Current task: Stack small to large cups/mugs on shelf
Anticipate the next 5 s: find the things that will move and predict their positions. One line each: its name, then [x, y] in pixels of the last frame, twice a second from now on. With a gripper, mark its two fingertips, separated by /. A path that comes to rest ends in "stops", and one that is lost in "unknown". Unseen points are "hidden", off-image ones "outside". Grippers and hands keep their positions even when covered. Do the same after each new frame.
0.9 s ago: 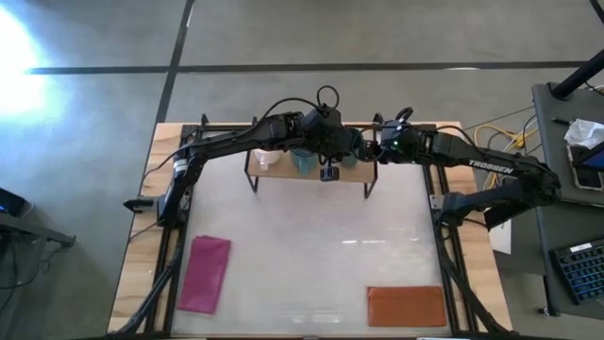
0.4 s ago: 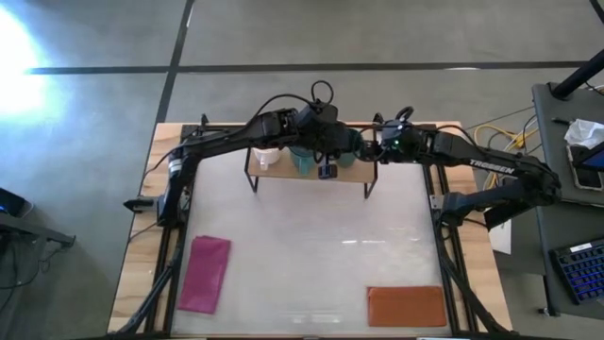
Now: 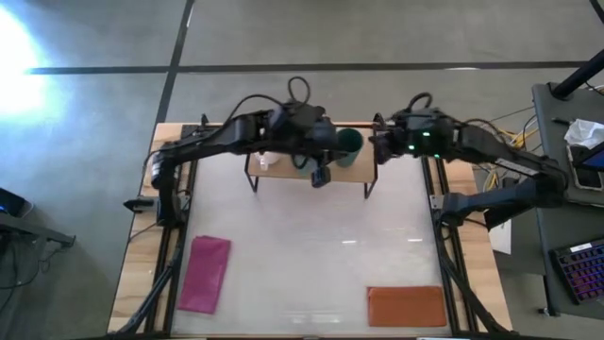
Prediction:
robot's left gripper: [347, 149]/[347, 152] [335, 187]/[335, 191] [319, 226]/[319, 230] [257, 203]/[255, 206] [243, 197]/[242, 199] [234, 203]/[233, 205] [240, 197]/[241, 199] [237, 181]/[238, 182] stops
robot's right gripper: [368, 140]/[368, 140] [397, 156]/[397, 156] [392, 230]/[392, 230] [435, 212]/[435, 212] [425, 216]/[425, 216] [413, 213]/[413, 213] [393, 210]/[393, 210] [387, 209]/[387, 209] stops

